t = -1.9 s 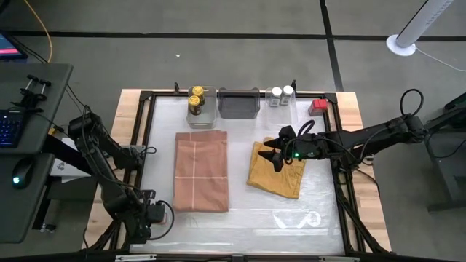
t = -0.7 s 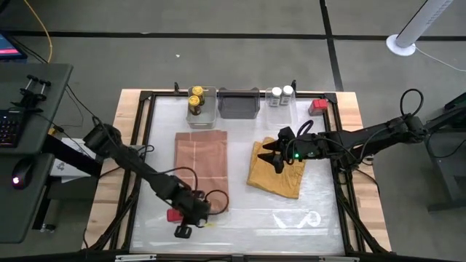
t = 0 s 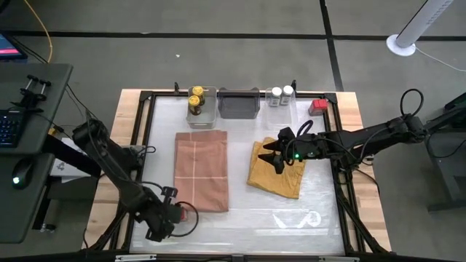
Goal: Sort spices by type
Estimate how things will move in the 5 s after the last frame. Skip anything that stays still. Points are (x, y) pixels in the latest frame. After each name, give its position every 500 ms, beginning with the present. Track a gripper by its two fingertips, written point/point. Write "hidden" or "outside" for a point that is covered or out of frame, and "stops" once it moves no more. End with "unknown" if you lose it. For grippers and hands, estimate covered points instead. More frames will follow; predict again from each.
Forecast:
red-capped spice jar: (179, 215) (199, 216) (222, 205) (241, 186) (241, 164) (241, 155) stops
robot's left gripper: (172, 218)/(172, 218) (191, 221)/(191, 221) (225, 217)/(225, 217) (238, 187)/(238, 187) (238, 161)/(238, 161) (244, 153)/(244, 153) (247, 153)/(249, 155) (245, 149)/(251, 159) (235, 146)/(245, 151) (236, 143)/(246, 151) (238, 146)/(248, 154)
robot's right gripper: (258, 156)/(263, 147) (258, 156)/(263, 148) (258, 157)/(263, 149) (258, 157)/(263, 149) (258, 156)/(263, 148) (257, 154)/(262, 146) (257, 147)/(262, 139) (268, 147)/(273, 140) (270, 143)/(277, 137) stops

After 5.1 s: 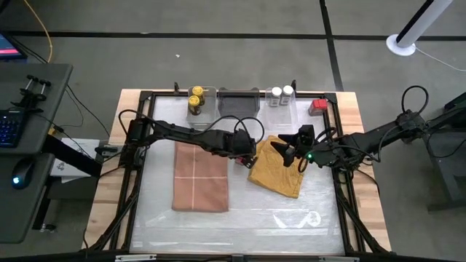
red-capped spice jar: (241, 154) (241, 154) (236, 108) (230, 93) (228, 91) (229, 101) stops
robot's left gripper: (238, 146)/(248, 154) (237, 147)/(246, 155) (232, 100)/(237, 108) (222, 83)/(228, 88) (221, 83)/(229, 85) (225, 94)/(233, 95) (222, 93)/(231, 94) (223, 93)/(233, 94) (229, 81)/(238, 86) (223, 92)/(229, 98) (216, 88)/(220, 95)
robot's right gripper: (271, 142)/(278, 136) (271, 142)/(278, 136) (272, 139)/(279, 132) (274, 123)/(283, 120) (275, 113)/(284, 112) (272, 117)/(281, 114) (271, 120)/(280, 116) (271, 121)/(279, 117) (283, 102)/(293, 102) (314, 100)/(314, 100) (322, 102)/(322, 102)

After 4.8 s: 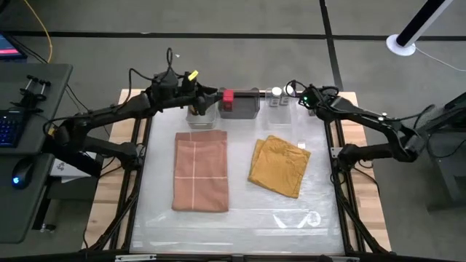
robot's left gripper: (218, 90)/(222, 96) (216, 89)/(220, 95) (216, 92)/(220, 99) (216, 92)/(220, 99) (216, 92)/(220, 98) (216, 92)/(220, 98) (215, 88)/(220, 94) (215, 89)/(220, 94) (215, 89)/(220, 94) (215, 98)/(219, 104) (221, 122)/(218, 134)
robot's right gripper: (319, 102)/(319, 102) (321, 101)/(321, 101) (314, 110)/(314, 110) (304, 130)/(304, 130) (265, 131)/(265, 131) (309, 133)/(309, 133) (310, 139)/(310, 139) (295, 134)/(295, 134) (266, 132)/(266, 132) (235, 132)/(235, 132) (268, 111)/(268, 111)

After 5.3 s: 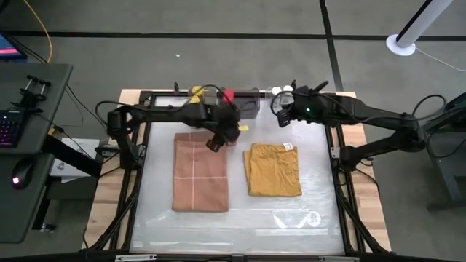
red-capped spice jar: (230, 135) (230, 135) (230, 135) (233, 135) (239, 135) (240, 135) (240, 135) (242, 139) (244, 144) stops
folded yellow cloth: (272, 170) (272, 170) (272, 170) (272, 170) (272, 170) (272, 170) (272, 170) (275, 172) (279, 175) stops
robot's left gripper: (234, 129)/(228, 139) (232, 127)/(229, 134) (230, 132)/(230, 132) (232, 134)/(232, 134) (240, 131)/(240, 131) (241, 127)/(241, 127) (240, 130)/(240, 130) (236, 133)/(236, 133) (246, 146)/(246, 146) (244, 112)/(244, 112) (244, 128)/(244, 128)
robot's right gripper: (282, 106)/(282, 106) (287, 109)/(287, 109) (288, 110)/(288, 110) (288, 110)/(288, 110) (288, 109)/(288, 109) (288, 109)/(288, 109) (289, 110)/(289, 110) (289, 110)/(289, 110) (289, 110)/(289, 110) (272, 134)/(272, 134) (249, 164)/(249, 164)

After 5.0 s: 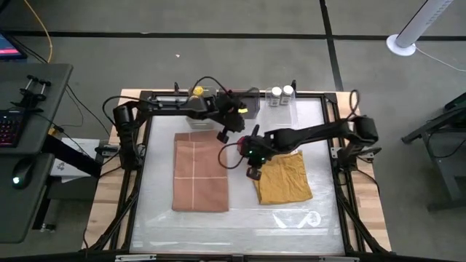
red-capped spice jar: (245, 146) (244, 145) (244, 143) (244, 140) (244, 138) (244, 138) (244, 138) (244, 138) (245, 136) (246, 117) (235, 88)
robot's left gripper: (244, 128)/(244, 128) (247, 131)/(247, 131) (239, 137)/(239, 137) (238, 139)/(238, 139) (228, 121)/(228, 121) (244, 124)/(243, 132) (249, 128)/(247, 140) (247, 129)/(246, 141) (245, 132)/(244, 143) (252, 102)/(253, 110) (234, 84)/(240, 88)
robot's right gripper: (249, 164)/(249, 164) (247, 156)/(247, 156) (251, 147)/(251, 147) (254, 139)/(254, 139) (262, 130)/(262, 130) (284, 120)/(284, 120) stops

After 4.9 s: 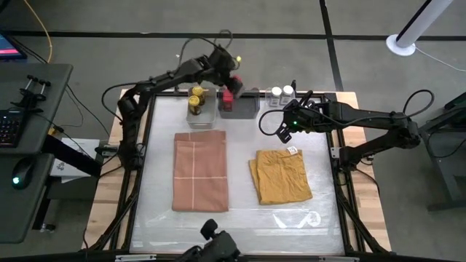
red-capped spice jar: (235, 86) (236, 94) (235, 99) (243, 101) (245, 101) (245, 101) (245, 101) (245, 101) (236, 100) stops
robot's left gripper: (233, 80)/(239, 84) (237, 88)/(244, 89) (231, 92)/(239, 92) (231, 90)/(242, 92) (229, 64)/(237, 70) (210, 75)/(210, 75) (206, 79)/(206, 79) (205, 77)/(205, 77) (205, 77)/(205, 77) (205, 77)/(205, 77) (183, 95)/(183, 95)
robot's right gripper: (286, 121)/(286, 121) (286, 119)/(286, 119) (286, 119)/(286, 119) (286, 119)/(286, 119) (261, 104)/(261, 104) (250, 97)/(250, 97) (254, 101)/(254, 101) (254, 96)/(254, 96) (244, 95)/(244, 95) (240, 93)/(240, 93) (251, 85)/(251, 85)

